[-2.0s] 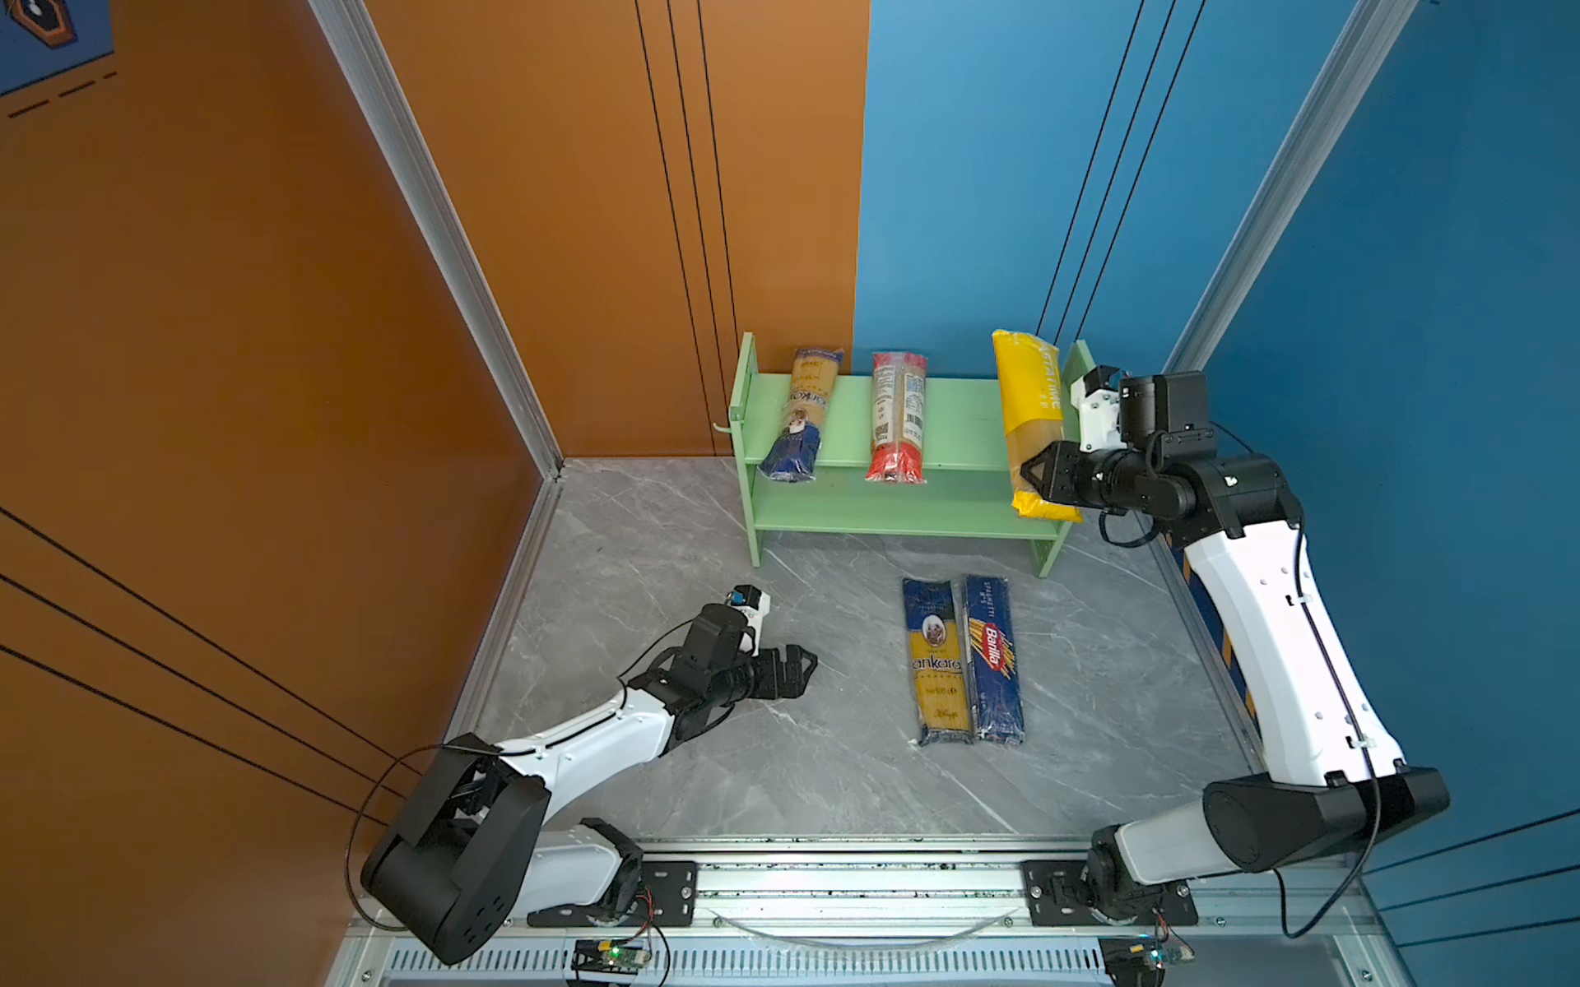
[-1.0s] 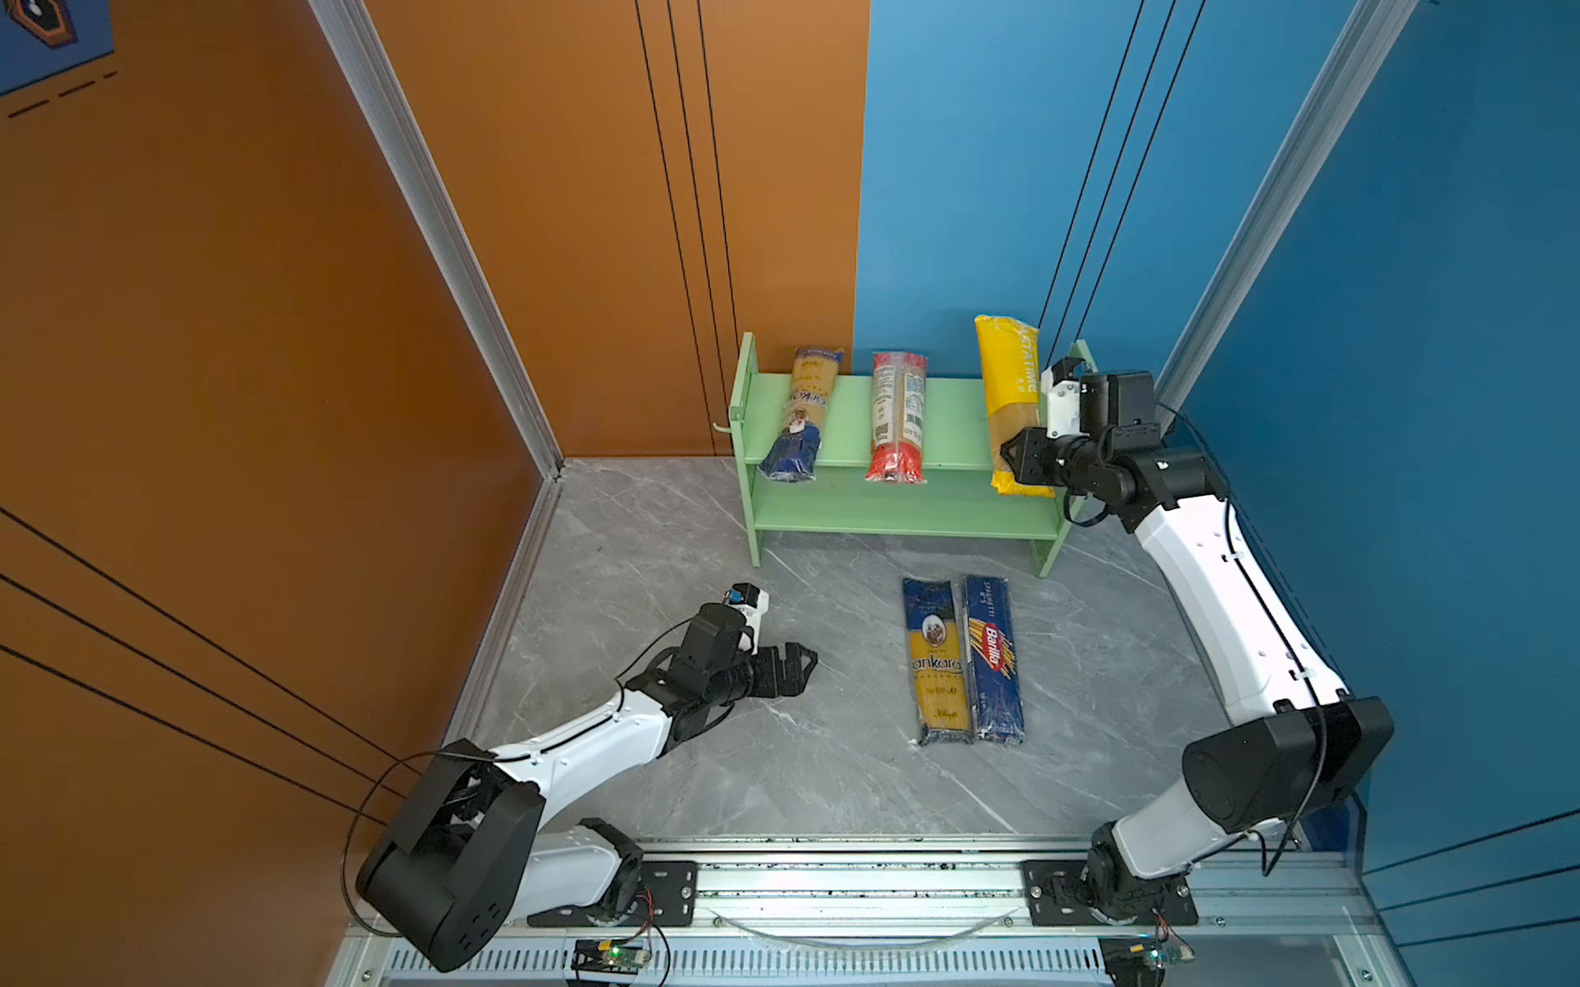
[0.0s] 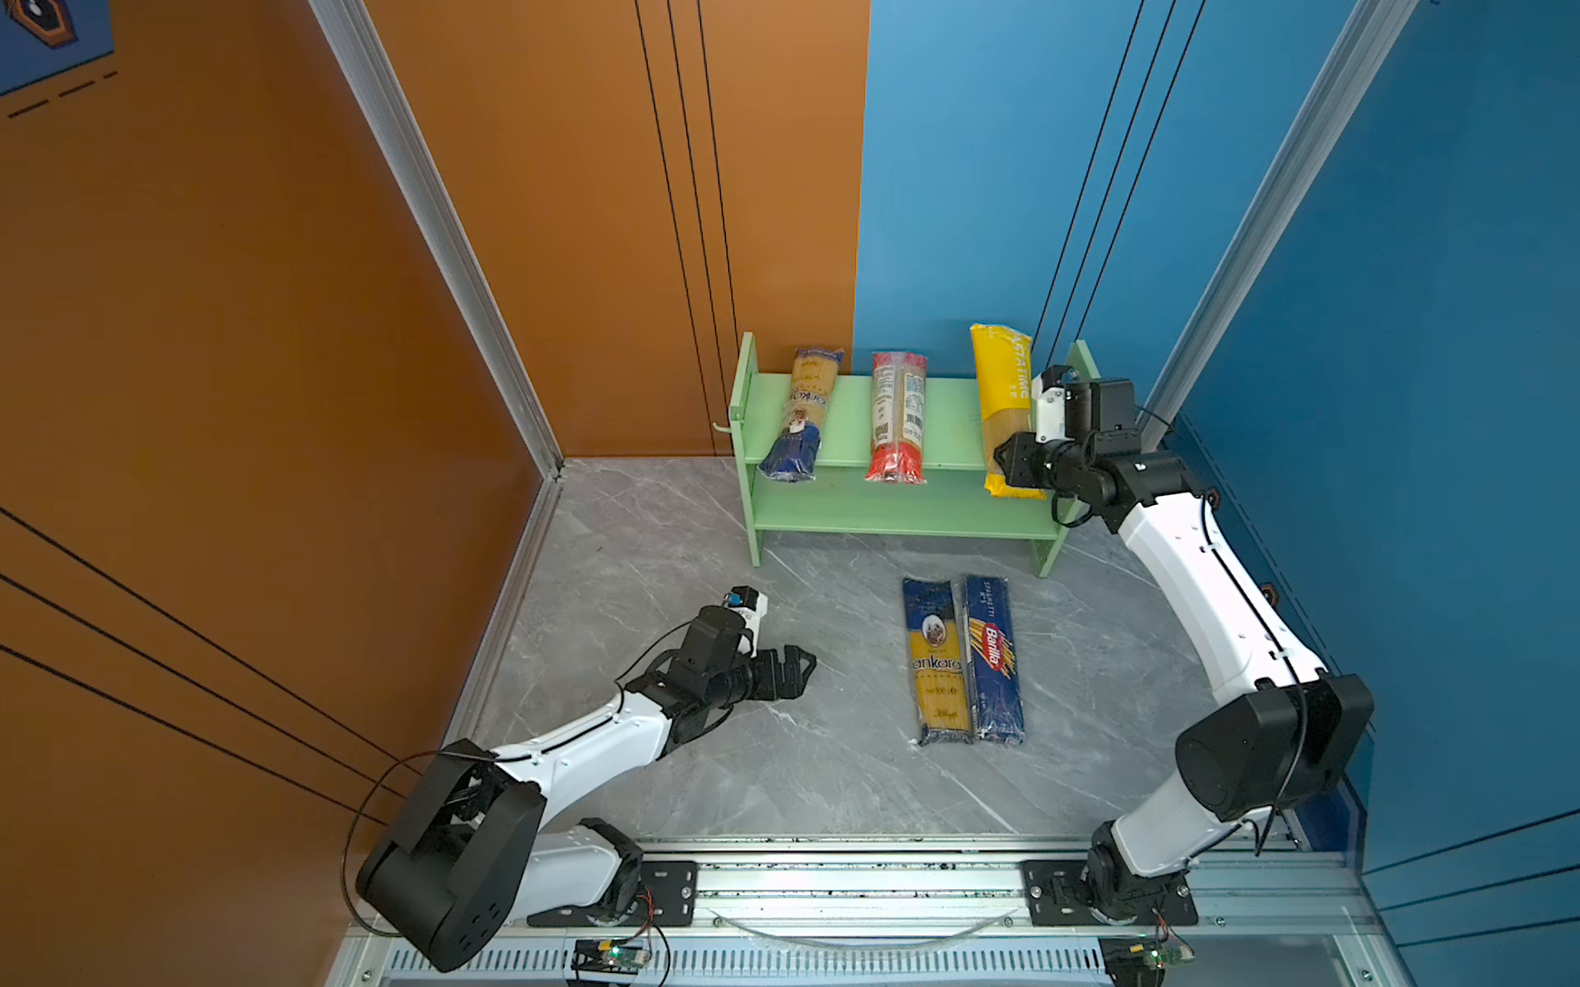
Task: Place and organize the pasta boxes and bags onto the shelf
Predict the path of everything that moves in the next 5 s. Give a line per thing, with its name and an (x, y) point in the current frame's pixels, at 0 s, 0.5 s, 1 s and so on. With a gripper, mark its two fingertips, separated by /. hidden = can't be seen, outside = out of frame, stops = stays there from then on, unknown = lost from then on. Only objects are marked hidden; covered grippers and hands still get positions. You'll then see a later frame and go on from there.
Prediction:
robot's right gripper: (1002, 451)/(1021, 453) (1002, 449)/(1021, 450) (1003, 449)/(1021, 450) (1001, 448)/(1023, 450) (1000, 448)/(1025, 451) (999, 447)/(1027, 449) (998, 443)/(1032, 446) (993, 447)/(1037, 450) (1002, 434)/(1050, 434) (1016, 501)/(1066, 497) (967, 635)/(1014, 626)

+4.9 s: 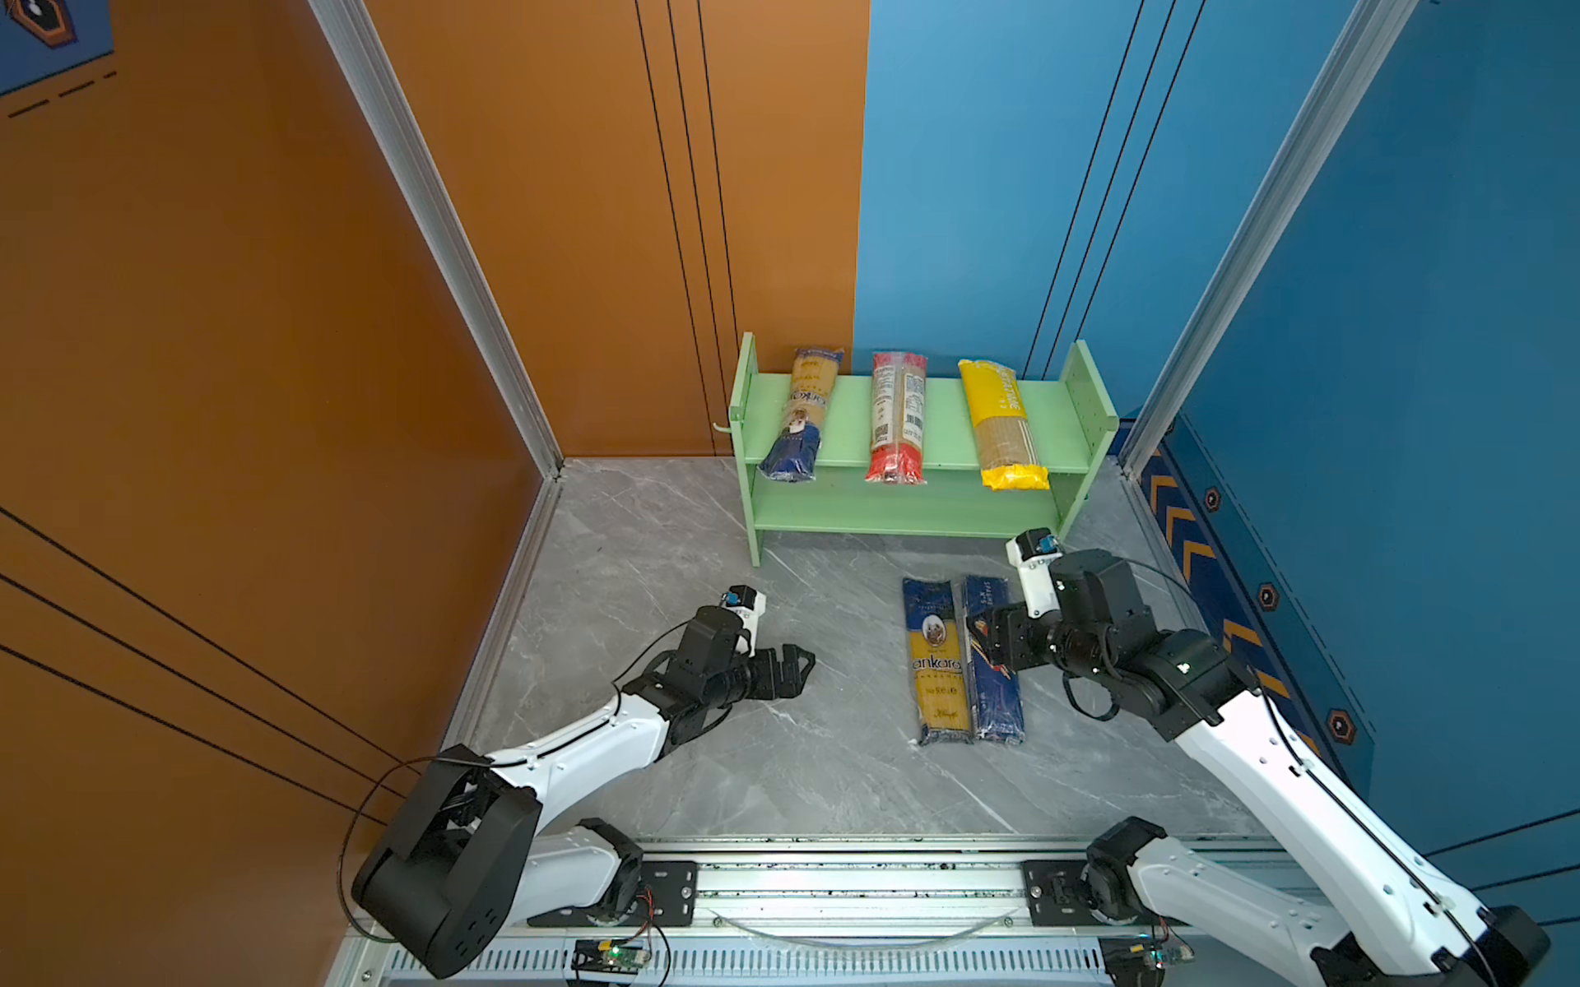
navy and gold spaghetti bag: (936, 661) (936, 661) (936, 661) (936, 661) (934, 660) (909, 646) (874, 632) stops
robot's left gripper: (763, 659)/(813, 660) (764, 661)/(814, 661) (764, 662)/(813, 663) (764, 663)/(813, 663) (764, 663)/(813, 663) (763, 666)/(813, 665) (761, 667)/(811, 667) (785, 661)/(834, 671) (829, 660)/(878, 679) stops
robot's right gripper: (972, 621)/(1020, 612) (951, 679)/(998, 675) (926, 683)/(970, 683) (925, 686)/(971, 689) (914, 683)/(959, 689) (885, 665)/(927, 671) (854, 660)/(895, 665) (911, 634)/(955, 640) (962, 652)/(1008, 666) stops

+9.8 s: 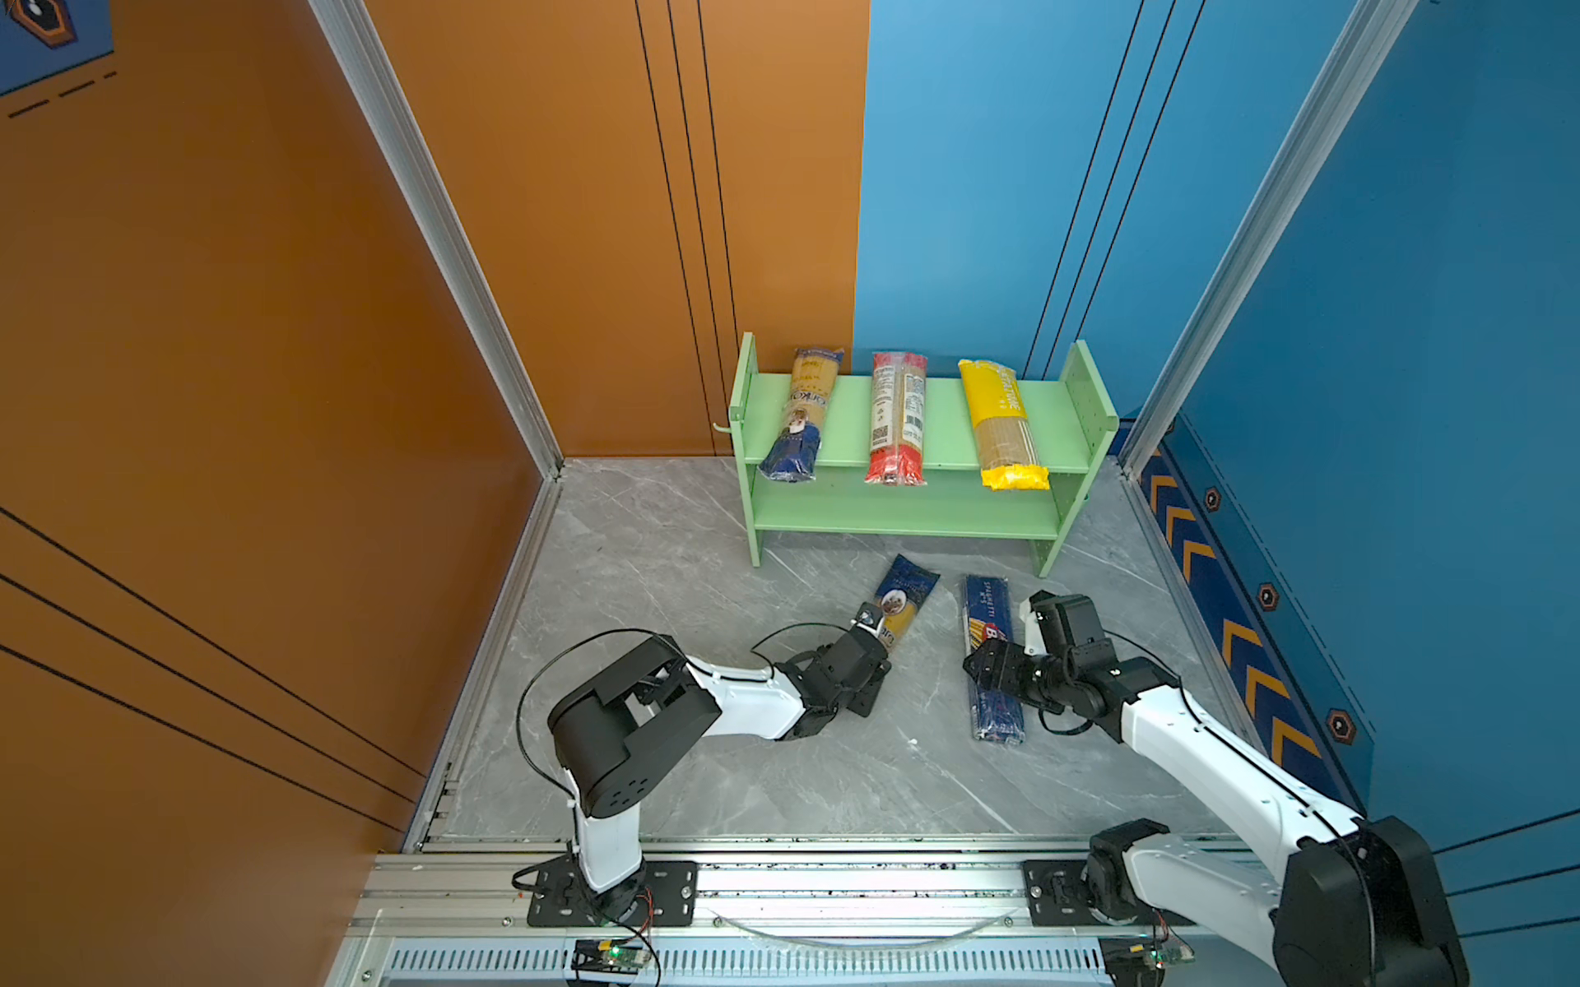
navy and gold spaghetti bag: (879, 627) (864, 636) (851, 646) (844, 656) (833, 656) (826, 649) (826, 642) (832, 629) (824, 611) (822, 587) (825, 562)
robot's left gripper: (849, 664)/(874, 677) (842, 673)/(867, 681) (825, 689)/(850, 695) (820, 699)/(845, 706) (809, 699)/(834, 705) (799, 696)/(825, 702) (798, 686)/(823, 692) (801, 675)/(826, 683) (800, 658)/(826, 665) (797, 639)/(824, 644) (802, 612)/(829, 615)

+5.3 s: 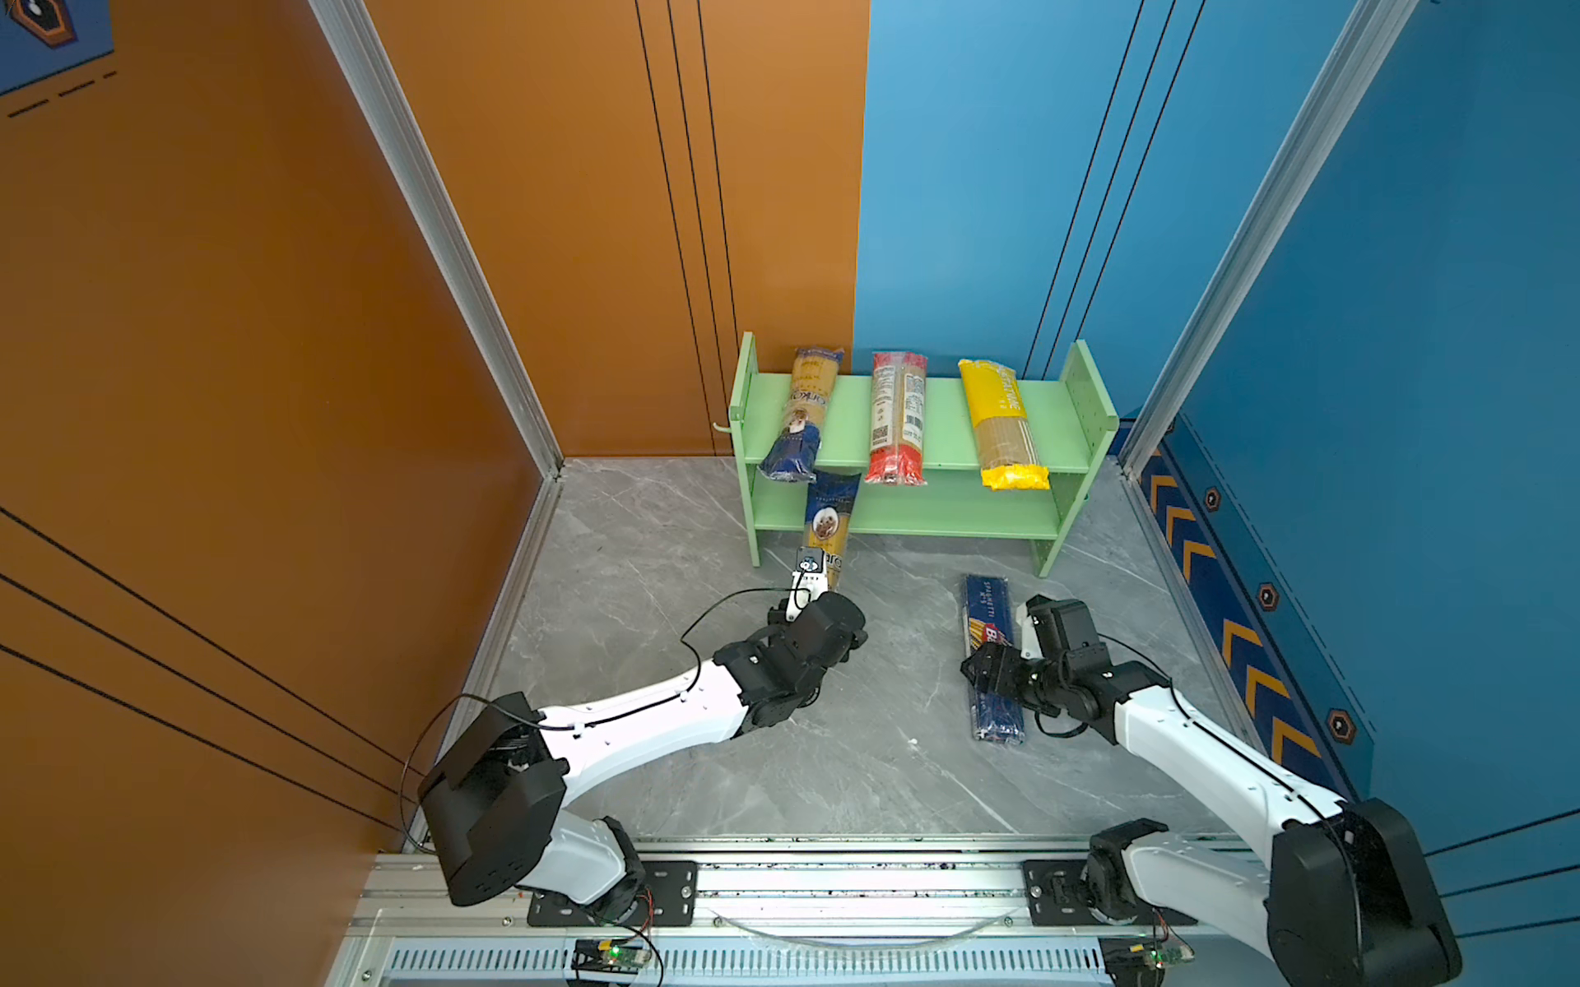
navy and gold spaghetti bag: (825, 550) (830, 525) (834, 507) (835, 492) (837, 485) (838, 483) stops
robot's left gripper: (806, 598)/(832, 600) (816, 571)/(841, 571) (824, 556)/(849, 557) (822, 541)/(846, 541) (828, 529)/(852, 528) stops

